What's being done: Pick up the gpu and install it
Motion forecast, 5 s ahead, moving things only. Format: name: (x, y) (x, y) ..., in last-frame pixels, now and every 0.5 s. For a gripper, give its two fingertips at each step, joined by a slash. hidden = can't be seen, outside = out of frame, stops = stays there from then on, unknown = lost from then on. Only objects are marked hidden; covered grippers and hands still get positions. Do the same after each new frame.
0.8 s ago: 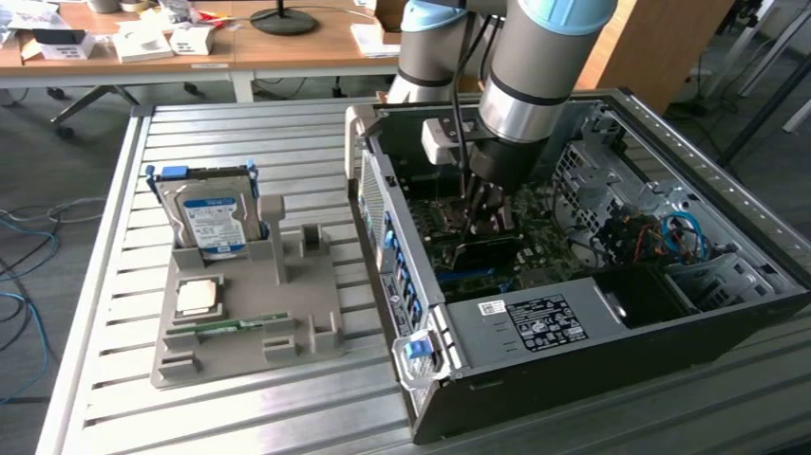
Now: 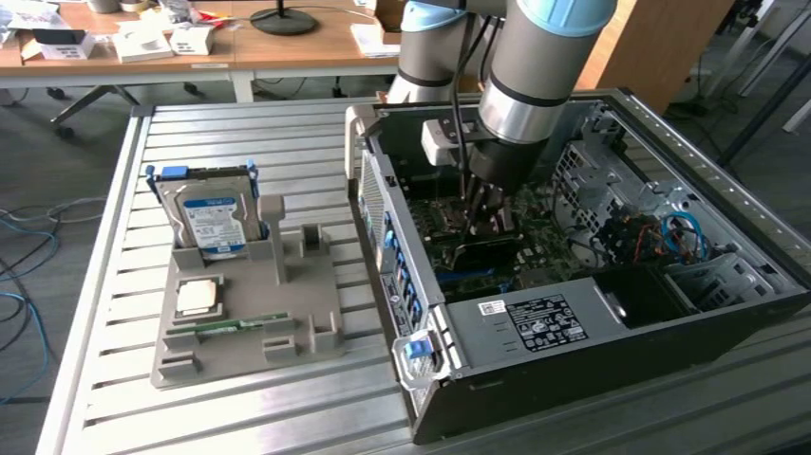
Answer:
gripper: (469, 235)/(469, 236) (469, 236)/(469, 236) (469, 236)/(469, 236) (469, 237)/(469, 237) (468, 237)/(468, 238) (468, 238)/(468, 238) (467, 239)/(467, 239) (467, 238)/(467, 239) (468, 234)/(468, 234) (471, 225)/(471, 225) (475, 213)/(475, 213)

